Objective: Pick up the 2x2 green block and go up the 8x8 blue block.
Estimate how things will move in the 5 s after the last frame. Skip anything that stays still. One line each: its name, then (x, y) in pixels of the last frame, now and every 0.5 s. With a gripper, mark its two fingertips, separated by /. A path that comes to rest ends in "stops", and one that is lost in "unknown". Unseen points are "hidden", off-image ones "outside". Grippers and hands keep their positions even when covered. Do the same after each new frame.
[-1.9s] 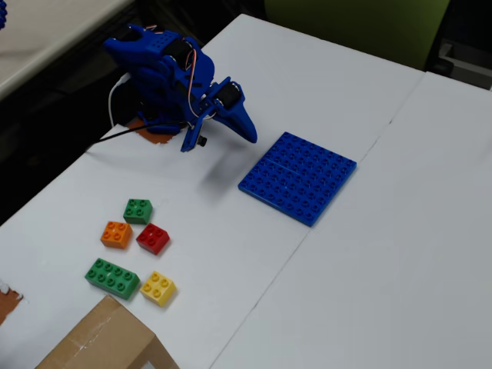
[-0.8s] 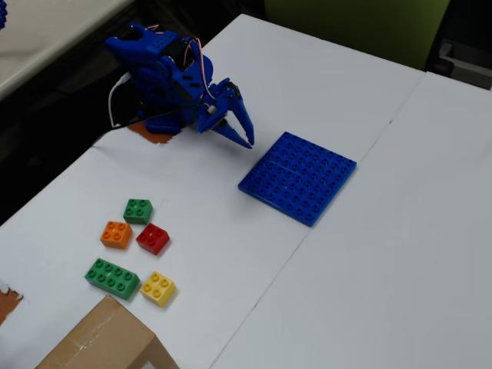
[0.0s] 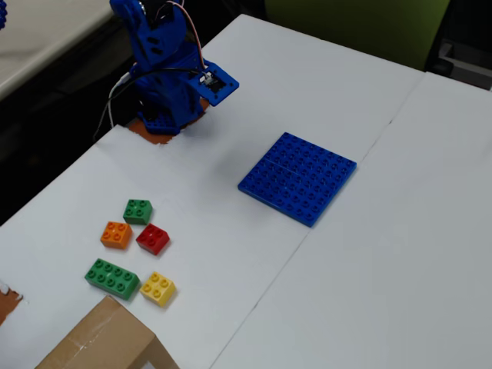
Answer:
2x2 green block: (138, 211) (138, 211) (138, 211) (138, 211) (138, 210) (138, 209) (181, 168) (234, 117) (286, 67) (307, 84) (305, 97)
blue robot gripper: (196, 118)/(200, 115) (152, 138)/(168, 135) (123, 183)/(163, 177) (117, 204)/(156, 198) (121, 206)/(155, 202) (125, 209)/(153, 206) (170, 171)/(192, 163) (224, 123)/(243, 109) (277, 76)/(291, 56) (300, 94)/(312, 73) (297, 108)/(311, 88)

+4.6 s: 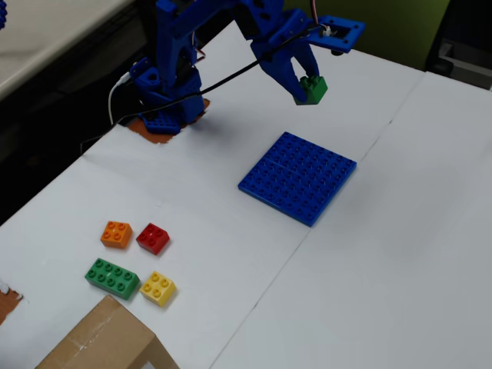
2x2 green block: (311, 90) (304, 99) (298, 109) (294, 116) (294, 121) (294, 126) stops
blue robot gripper: (303, 101)/(316, 80) (296, 110)/(309, 90) (289, 119)/(303, 101) (285, 126)/(299, 109) (286, 130)/(300, 113) (286, 135)/(301, 117) stops

